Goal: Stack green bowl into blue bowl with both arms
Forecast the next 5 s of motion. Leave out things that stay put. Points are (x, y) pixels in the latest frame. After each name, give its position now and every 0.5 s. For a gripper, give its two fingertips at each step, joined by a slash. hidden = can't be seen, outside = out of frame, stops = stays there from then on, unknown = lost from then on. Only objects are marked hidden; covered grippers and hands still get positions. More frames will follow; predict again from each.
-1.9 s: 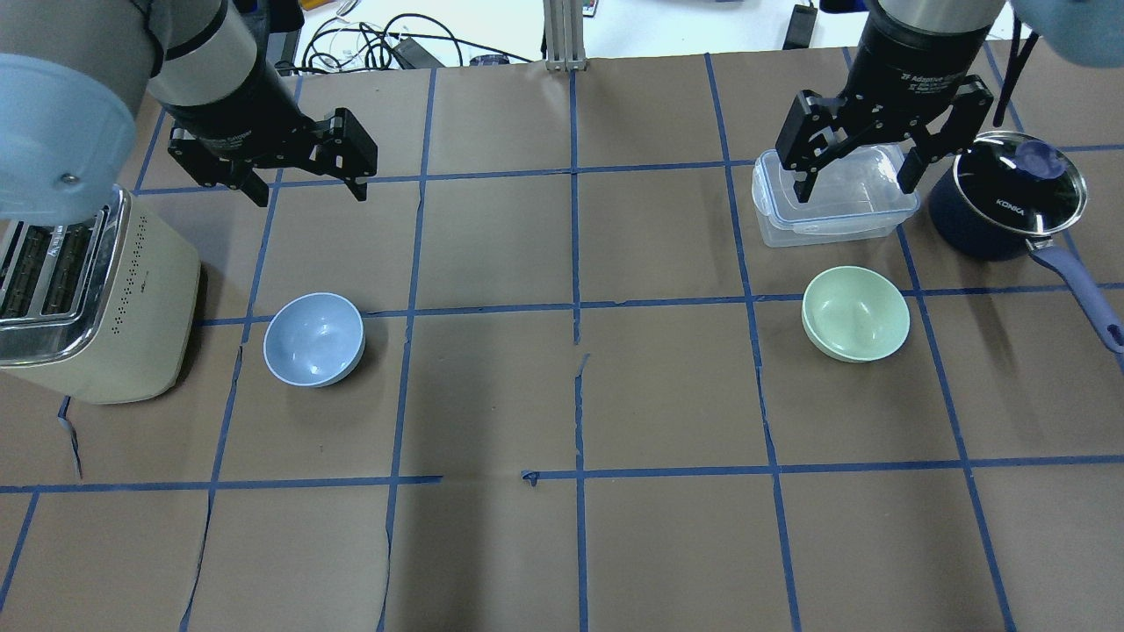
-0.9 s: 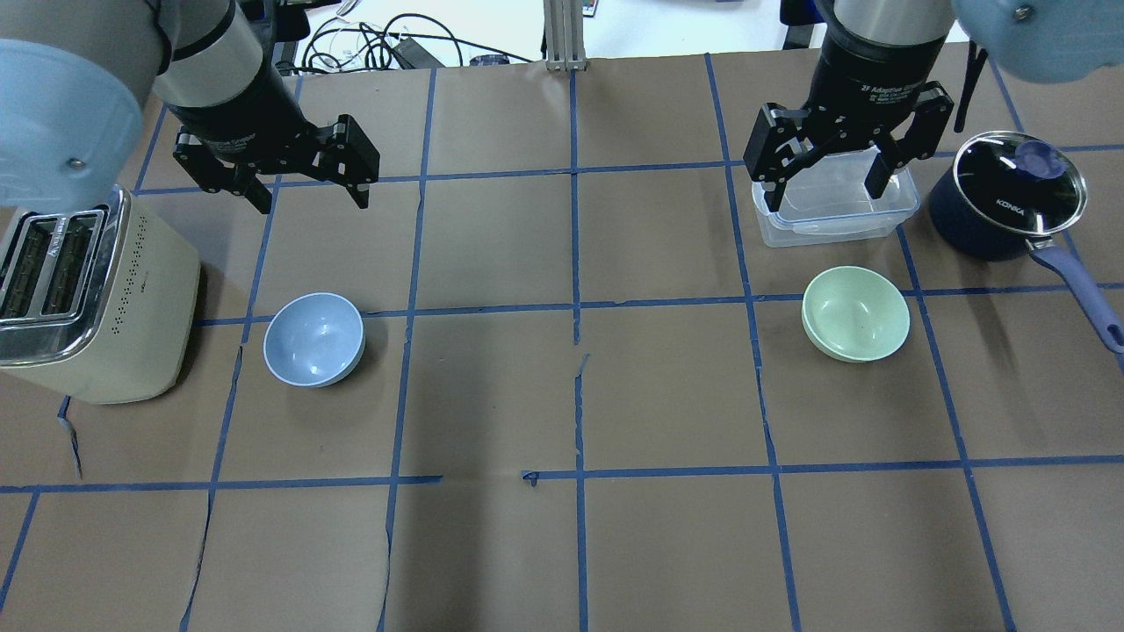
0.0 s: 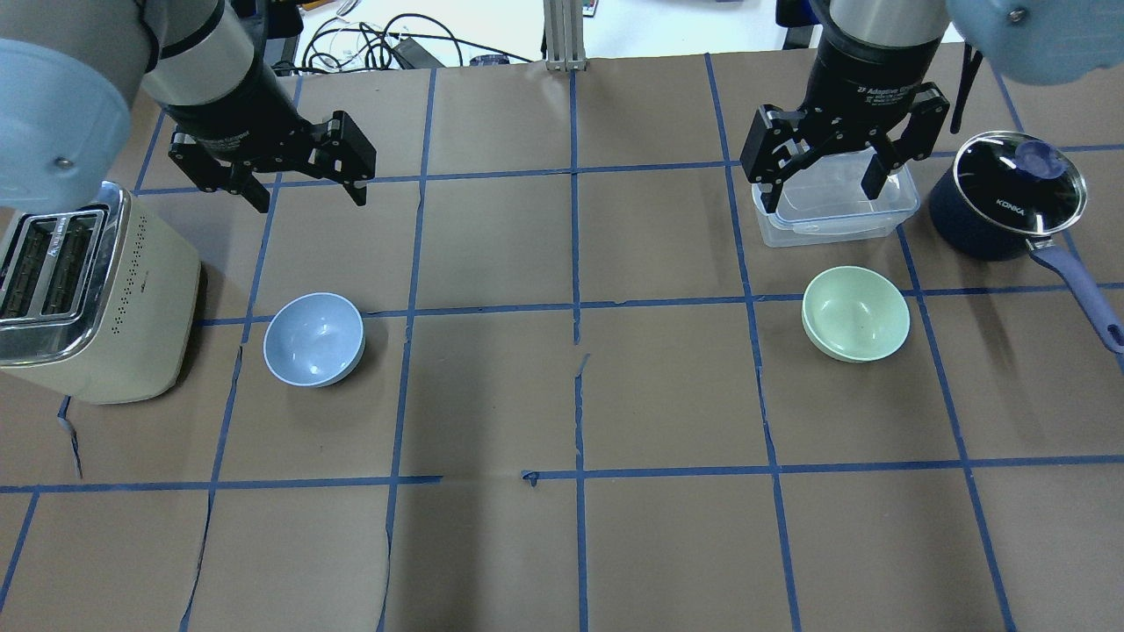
blue bowl: (314, 339) (314, 339) (314, 339) (314, 339) (314, 339) (321, 335) (326, 326) (494, 269) (525, 265) (556, 262) (583, 260)
robot's left gripper: (267, 207)/(357, 199) (266, 208)/(356, 201) (214, 236)/(297, 232) (202, 306)/(270, 299) (238, 334)/(297, 328) (277, 338)/(291, 337) (311, 305)/(314, 305) (444, 271)/(446, 271) (499, 255)/(501, 254) (531, 263)/(533, 262) (541, 265)/(548, 263)
robot's right gripper: (775, 199)/(869, 185) (774, 203)/(868, 190) (773, 210)/(866, 197) (770, 215)/(863, 201) (769, 215)/(861, 202) (762, 221)/(854, 207) (758, 218)/(849, 204) (754, 217)/(845, 202) (742, 213)/(832, 197) (737, 207)/(826, 192) (734, 204)/(822, 188)

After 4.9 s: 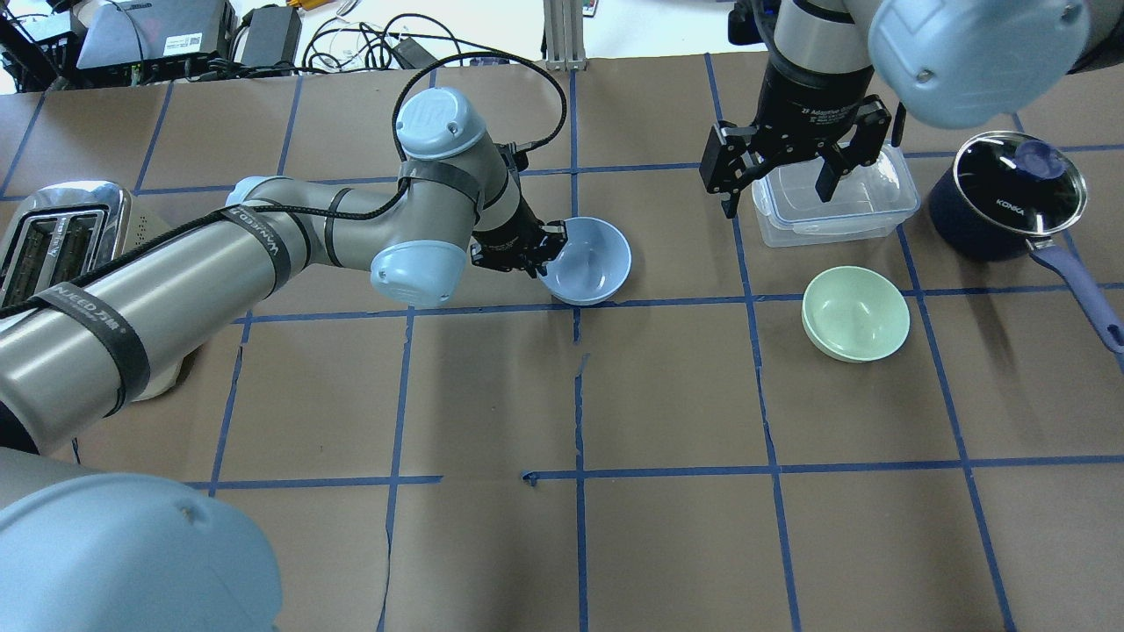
robot's left gripper: (543, 266)/(548, 265) (484, 240)/(527, 230) (353, 214)/(428, 217) (253, 208)/(340, 200) (250, 213)/(339, 201) (259, 214)/(348, 206) (271, 218)/(358, 209) stops
robot's right gripper: (735, 204)/(823, 188) (730, 206)/(818, 190) (726, 209)/(813, 192) (724, 206)/(811, 189) (711, 190)/(796, 175) (760, 170)/(845, 158) (815, 226)/(895, 219) (788, 282)/(858, 276) (782, 318)/(841, 314) (806, 320)/(823, 319) (807, 291)/(810, 291)

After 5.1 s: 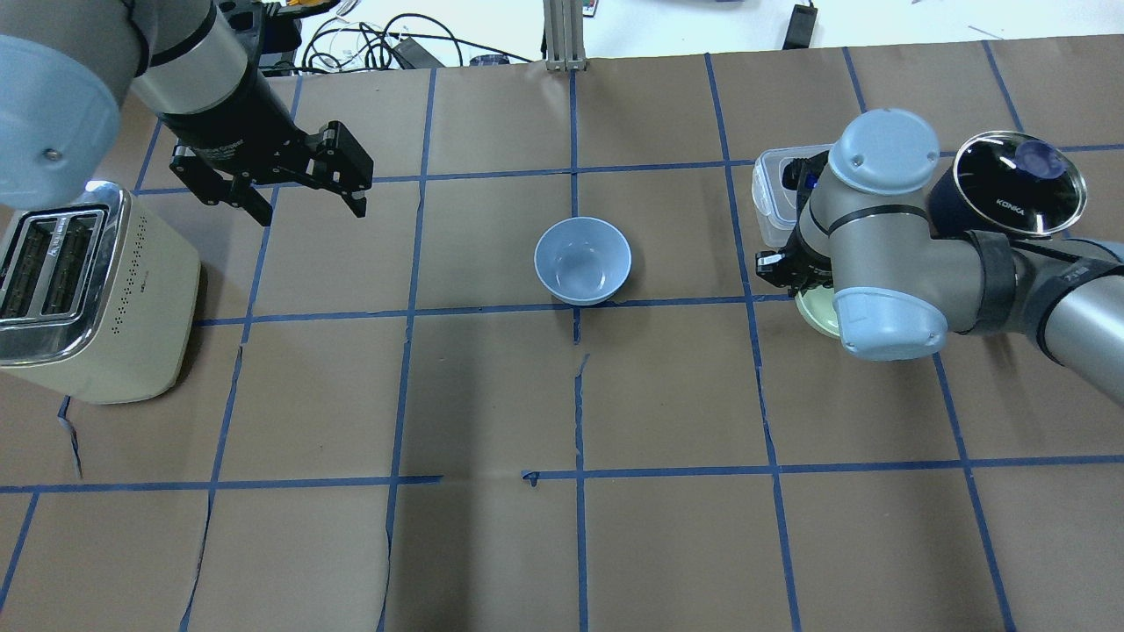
green bowl: (848, 291) (754, 239) (663, 218) (612, 231) (600, 242) (581, 256) stops
robot's right gripper: (800, 284)/(803, 284) (717, 224)/(720, 225) (605, 207)/(608, 207) (561, 228)/(564, 228) (546, 234)/(549, 234) (530, 239)/(542, 241) (531, 199)/(595, 208) (620, 163)/(695, 168) (724, 182)/(813, 176) (765, 233)/(857, 224) (796, 225)/(892, 220)

